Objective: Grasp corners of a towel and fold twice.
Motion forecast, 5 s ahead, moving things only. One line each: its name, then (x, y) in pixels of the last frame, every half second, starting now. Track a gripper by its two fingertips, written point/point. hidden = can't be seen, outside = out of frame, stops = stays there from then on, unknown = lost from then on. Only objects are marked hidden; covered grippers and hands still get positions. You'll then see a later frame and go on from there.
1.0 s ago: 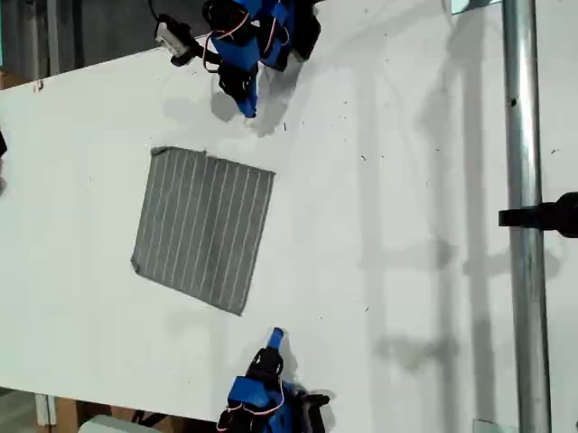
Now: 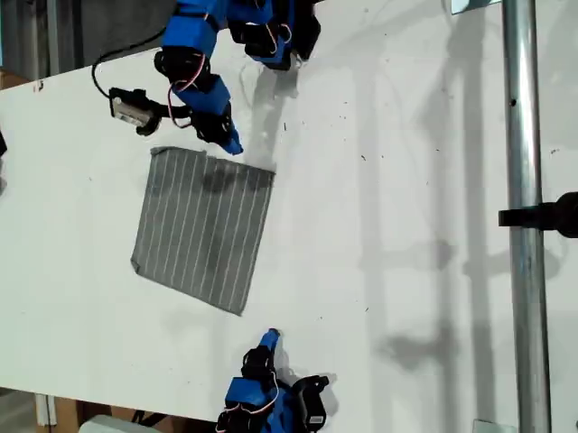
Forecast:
gray striped towel: (203, 227) (203, 227) (203, 228) (203, 228) (202, 228) (202, 228) (202, 228) (202, 227) (203, 229) (213, 233) (218, 233)
robot's left gripper: (275, 332)/(275, 332) (275, 332)/(275, 332) (275, 333)/(275, 333) (273, 333)/(273, 333) (239, 338)/(239, 337) (214, 302)/(223, 287) (227, 306)/(236, 284) (234, 304)/(241, 287) (234, 302)/(235, 301) (241, 308)/(241, 308) (213, 304)/(213, 304)
robot's right gripper: (234, 151)/(234, 151) (231, 172)/(231, 144) (256, 176)/(253, 150) (260, 181)/(259, 178) (260, 183)/(260, 183) (263, 185)/(263, 185) (263, 186)/(263, 185) (265, 182)/(265, 181) (262, 182)/(262, 182) (275, 187)/(275, 187) (235, 176)/(235, 176)

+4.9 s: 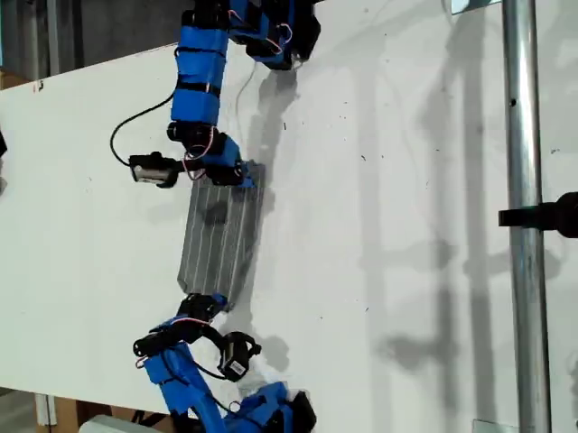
gray striped towel: (221, 234) (200, 228) (208, 232) (209, 231) (211, 230) (212, 229) (212, 229) (210, 231) (219, 218) (229, 204) (237, 194)
robot's left gripper: (222, 306)/(222, 306) (171, 290)/(171, 290) (195, 297)/(195, 295) (201, 300)/(201, 300) (202, 313)/(208, 289) (203, 327)/(206, 312) (242, 338)/(244, 335) (244, 340)/(246, 338) (246, 342)/(247, 340) stops
robot's right gripper: (248, 179)/(248, 179) (179, 163)/(179, 163) (222, 171)/(222, 171) (220, 169)/(220, 169) (228, 153)/(226, 130) (217, 117)/(226, 91) (222, 150)/(232, 126) (217, 172)/(225, 158) (237, 125)/(237, 124) (206, 182)/(206, 181) (177, 193)/(181, 187)

